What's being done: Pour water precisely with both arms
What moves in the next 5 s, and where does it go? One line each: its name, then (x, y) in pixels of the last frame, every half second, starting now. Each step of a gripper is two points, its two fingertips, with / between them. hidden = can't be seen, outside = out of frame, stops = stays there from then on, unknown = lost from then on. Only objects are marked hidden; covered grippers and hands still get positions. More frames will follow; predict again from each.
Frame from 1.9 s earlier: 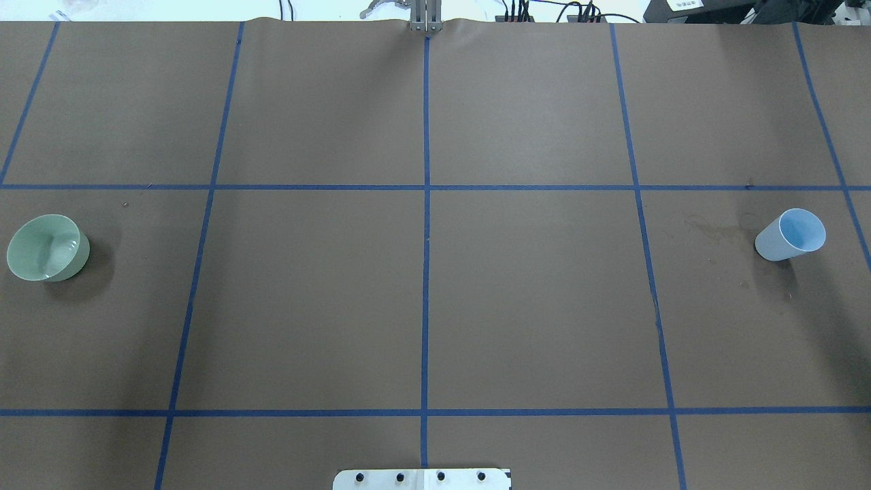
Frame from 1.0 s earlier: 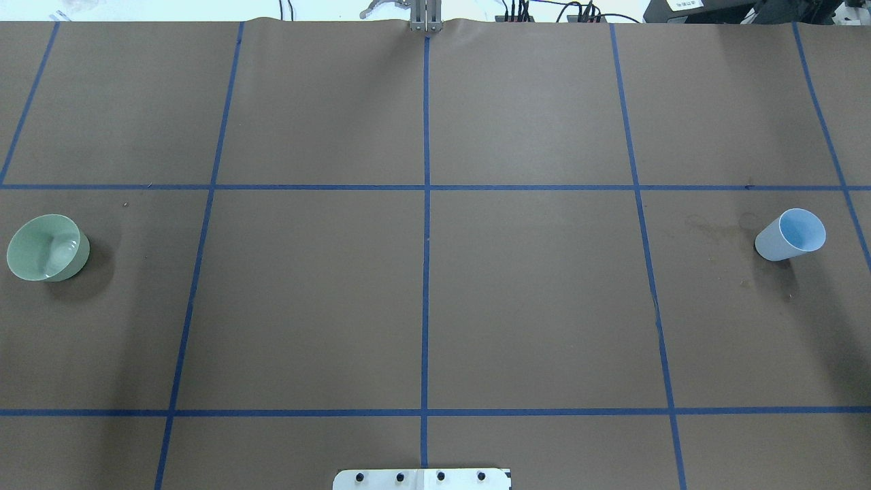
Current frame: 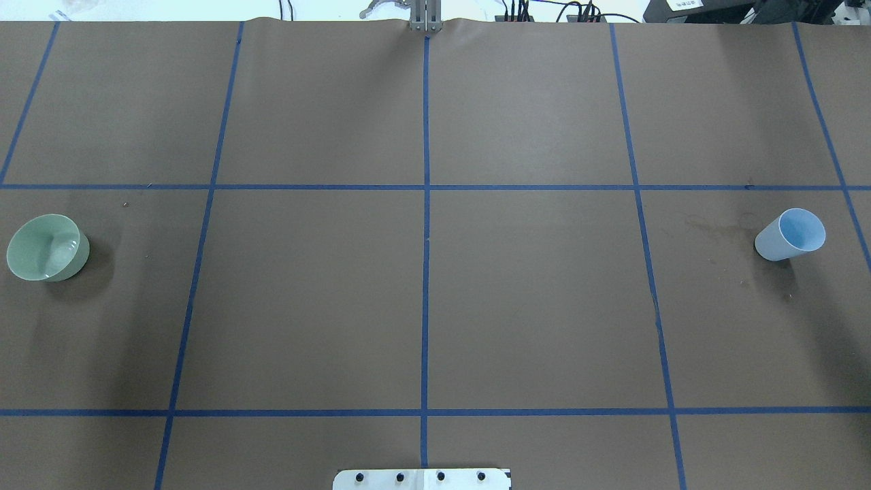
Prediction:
pale green bowl: (48, 248) (48, 248) (71, 238) (98, 228) (180, 224) (337, 228) (416, 239) (429, 250) stops
robot's left gripper: outside outside/(10, 236) outside/(33, 256) (34, 258)/(39, 259) (164, 216)/(165, 216) (349, 242)/(350, 242) (394, 257)/(396, 257) (397, 262)/(399, 261) (396, 261)/(398, 261) (393, 262)/(396, 261) (375, 248)/(414, 238)

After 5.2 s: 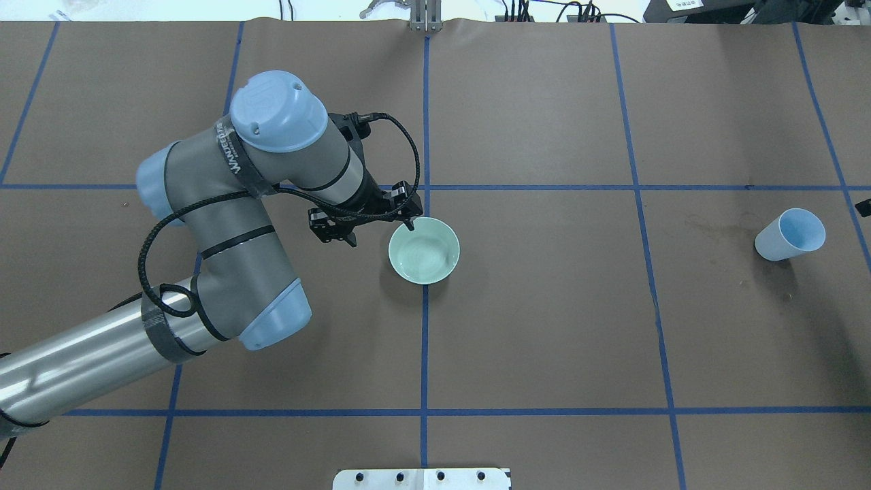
light blue cup: (791, 234) (791, 234) (791, 234) (791, 234) (791, 234) (791, 234) (786, 231) (766, 215) (731, 190) (638, 171) (550, 185)
robot's left gripper: (358, 240)/(410, 227) (348, 238)/(401, 223) (348, 237)/(401, 223) (347, 237)/(401, 223) (347, 237)/(400, 222) (347, 237)/(400, 222) (345, 237)/(398, 222) (345, 236)/(398, 221) (317, 212)/(370, 197) (242, 194)/(295, 184) (227, 194)/(279, 186)
robot's right gripper: (856, 211)/outside (819, 255)/(844, 223) (844, 263)/outside (837, 273)/(869, 249) (808, 276)/(841, 252) (780, 267)/(813, 244) (762, 254)/(794, 232) (752, 244)/(778, 226) (710, 205)/(736, 189) (620, 186)/(652, 168) (502, 220)/(536, 199)

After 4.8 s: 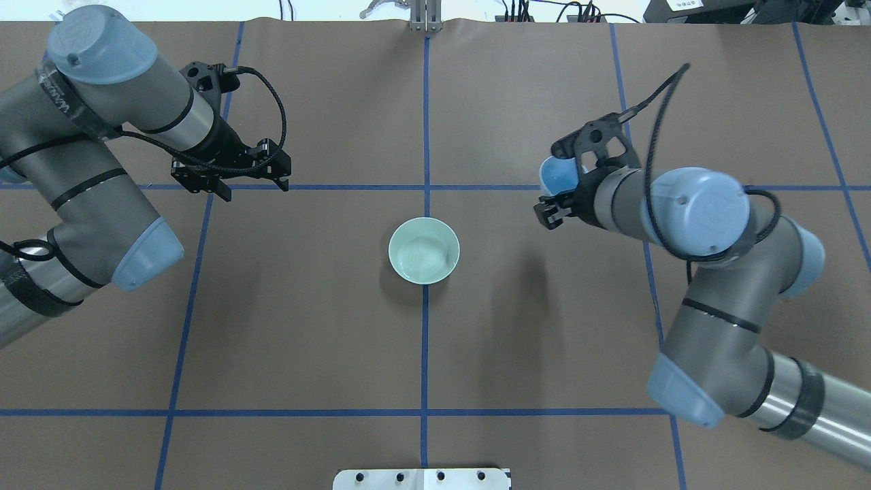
light blue cup: (561, 180) (533, 193) (506, 207) (478, 220) (482, 226) (483, 229) (472, 232) (466, 232) (466, 226) (473, 224) (486, 224)
robot's left gripper: (232, 195)/(284, 186) (220, 189)/(272, 183) (215, 186)/(267, 179) (215, 185)/(267, 179) (214, 186)/(265, 179) (206, 192)/(258, 186) (195, 201)/(247, 194) (193, 206)/(244, 198) (189, 210)/(240, 202) (185, 207)/(237, 199) (180, 194)/(231, 184)
robot's right gripper: (541, 204)/(575, 185) (458, 244)/(493, 224) (453, 253)/(484, 228) (465, 248)/(486, 215) (476, 251)/(488, 215) (477, 251)/(485, 213) (463, 251)/(465, 214) (464, 254)/(461, 216) (468, 245)/(461, 209) (469, 242)/(459, 206) (471, 241)/(468, 203)

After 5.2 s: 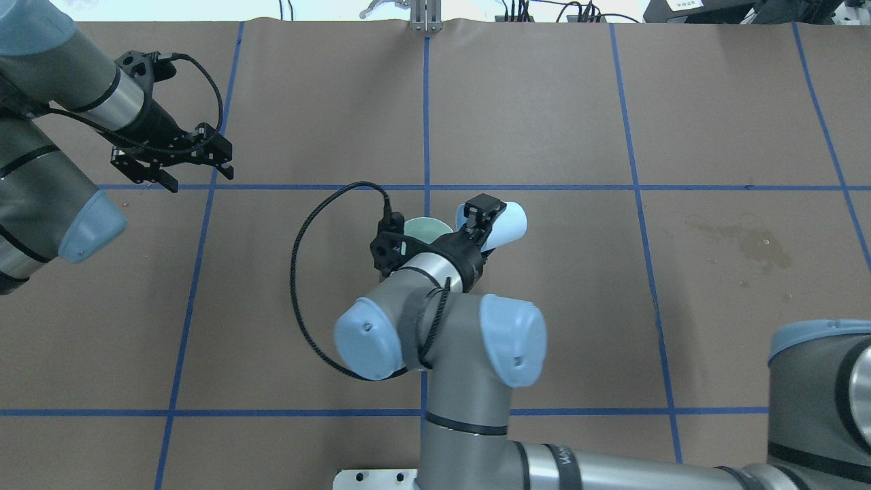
light blue cup: (491, 225) (527, 217) (652, 200) (751, 221) (799, 242) (796, 246) (790, 249) (788, 253) (787, 256) stops
robot's left gripper: (179, 187)/(230, 176) (194, 174)/(246, 162) (193, 172)/(246, 161) stops
robot's right gripper: (485, 244)/(493, 208) (523, 237)/(555, 213) (625, 218)/(661, 201) (726, 235)/(763, 226) (779, 258)/(815, 253) (766, 252)/(800, 253) (763, 256)/(797, 257) (760, 260)/(794, 260) (754, 261)/(801, 261) (755, 262)/(803, 262) (775, 262)/(824, 261)

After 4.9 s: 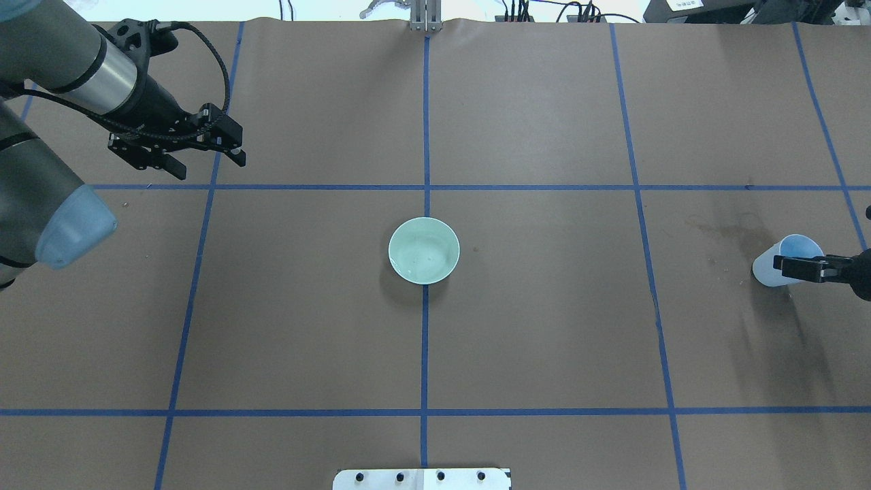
pale green bowl: (425, 250) (425, 250) (425, 250) (425, 250) (405, 242) (386, 234) (337, 230) (199, 238) (121, 240) (82, 244) (77, 254)
robot's left gripper: (187, 173)/(242, 162) (216, 186)/(270, 174) (319, 217)/(371, 206) (361, 240)/(411, 233) (368, 250)/(413, 244) (391, 248)/(394, 248) (306, 230)/(307, 230) (167, 237)/(168, 237) (79, 233)/(80, 233) (48, 237)/(49, 237) (47, 249)/(48, 249)
robot's right gripper: (772, 263)/(820, 262) (808, 250)/(855, 250) (853, 223)/outside outside outside stops

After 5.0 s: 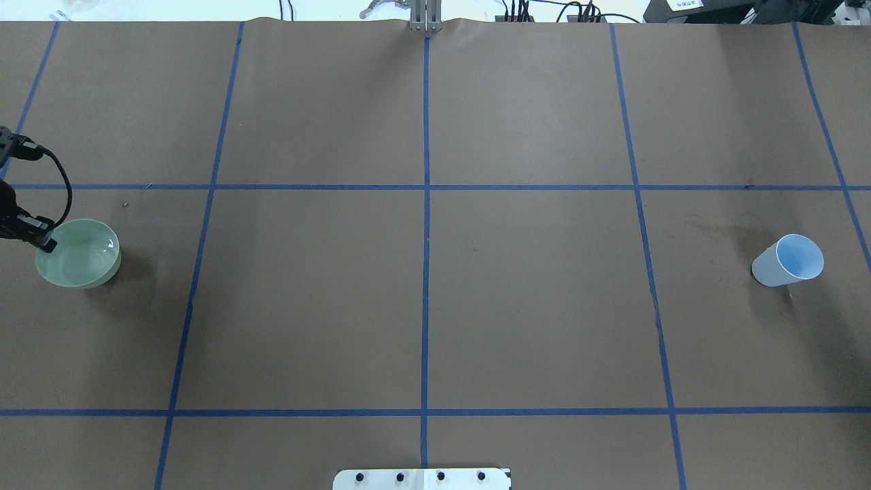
robot's left gripper: (48, 247)/(49, 247) (38, 258)/(40, 258) (6, 242)/(41, 250) outside outside outside outside outside outside outside outside

